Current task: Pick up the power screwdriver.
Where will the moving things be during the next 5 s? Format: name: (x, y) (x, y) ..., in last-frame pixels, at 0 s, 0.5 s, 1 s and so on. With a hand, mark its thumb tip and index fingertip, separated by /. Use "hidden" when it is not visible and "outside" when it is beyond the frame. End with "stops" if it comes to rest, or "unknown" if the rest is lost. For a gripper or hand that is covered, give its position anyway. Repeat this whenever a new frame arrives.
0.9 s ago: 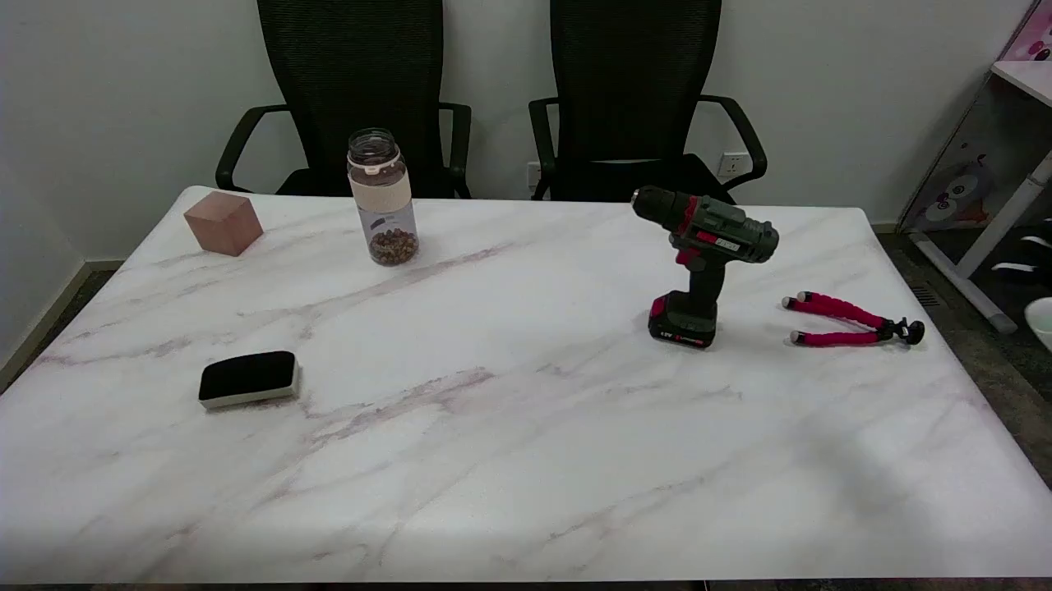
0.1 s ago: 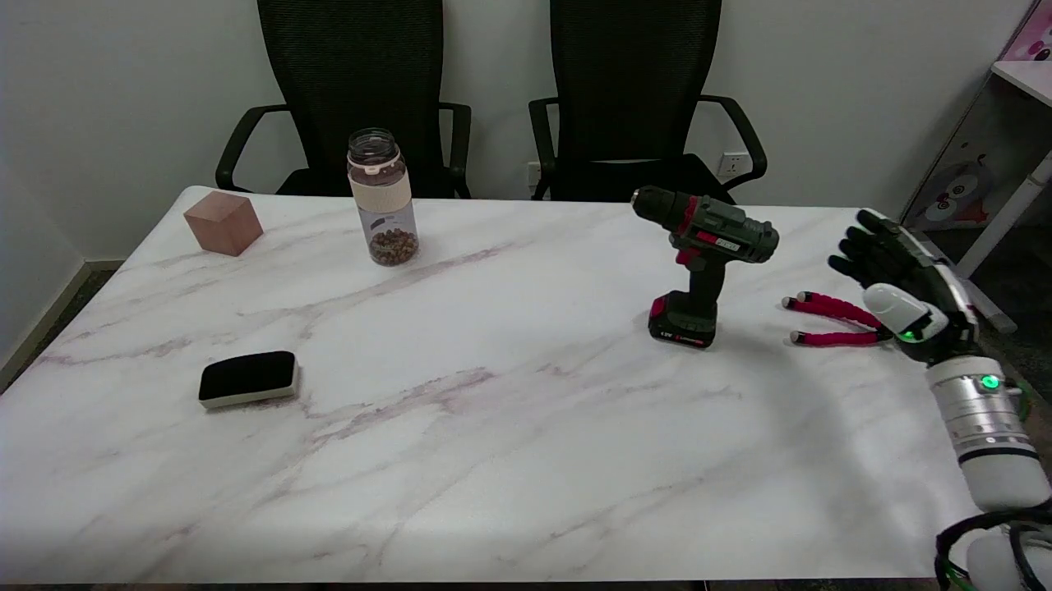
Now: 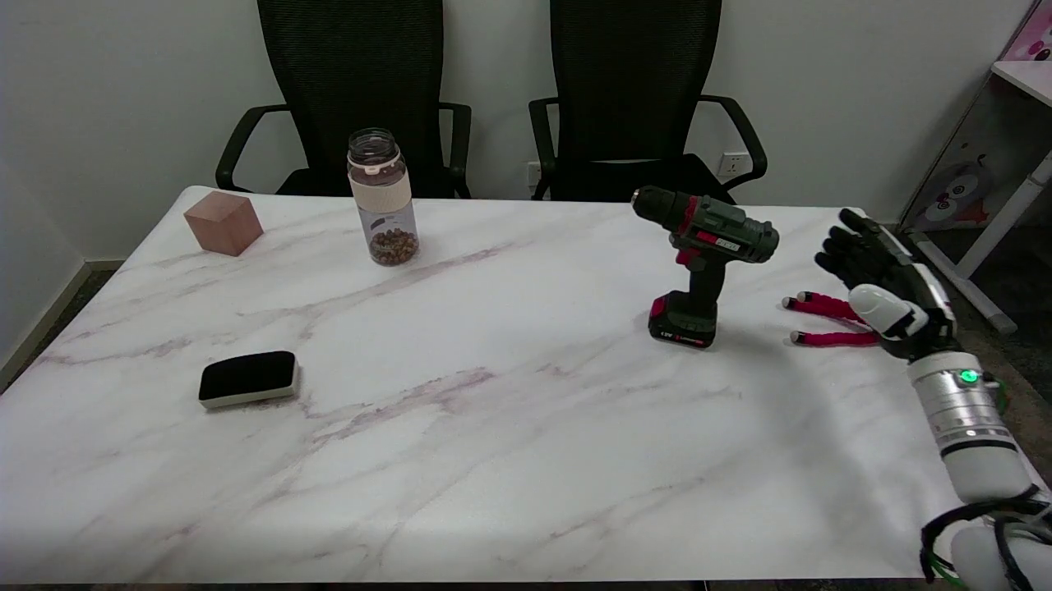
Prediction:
five-fingered robot hand: (853, 294)/(843, 212) (773, 289)/(753, 213) (730, 286)/(702, 231) (712, 279)/(677, 244) (698, 273)/(662, 250) (689, 266)/(662, 249) (679, 259)/(661, 247) (676, 256)/(667, 247) (673, 255)/(674, 249) (666, 255)/(675, 250) (661, 248)/(671, 243)

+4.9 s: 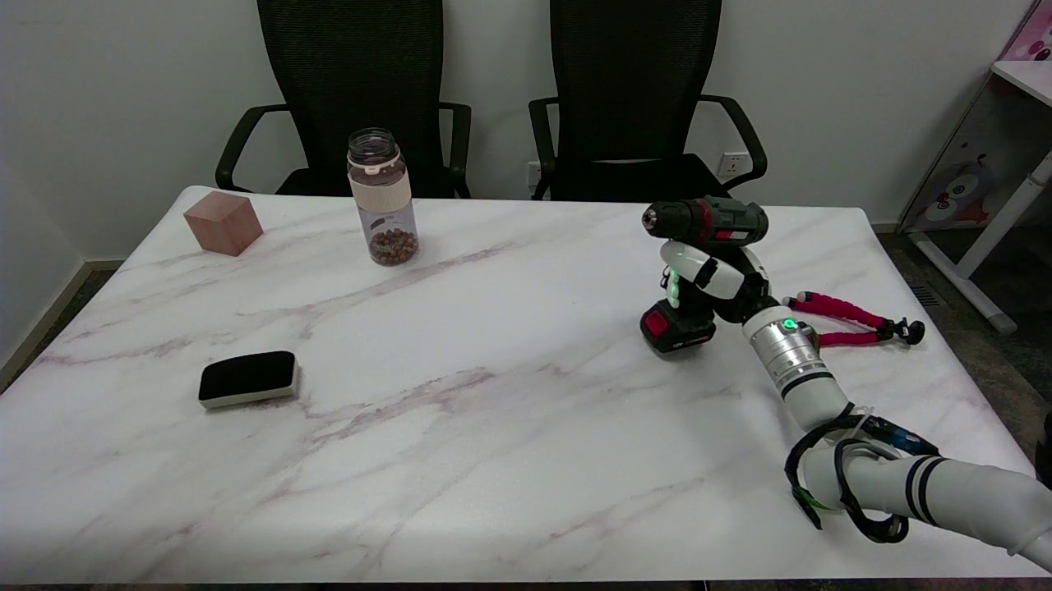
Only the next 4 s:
green and black power screwdriver: (697, 266) (690, 250) (678, 216) (662, 172) (652, 137) (645, 116) (637, 111) (628, 115) (620, 120)
five-fingered robot hand: (662, 251)/(672, 246) (657, 236)/(666, 230) (643, 208)/(655, 199) (625, 170)/(639, 157) (611, 140)/(628, 124) (603, 121)/(620, 104) (595, 119)/(612, 100) (584, 122)/(601, 105) (575, 125)/(592, 108)

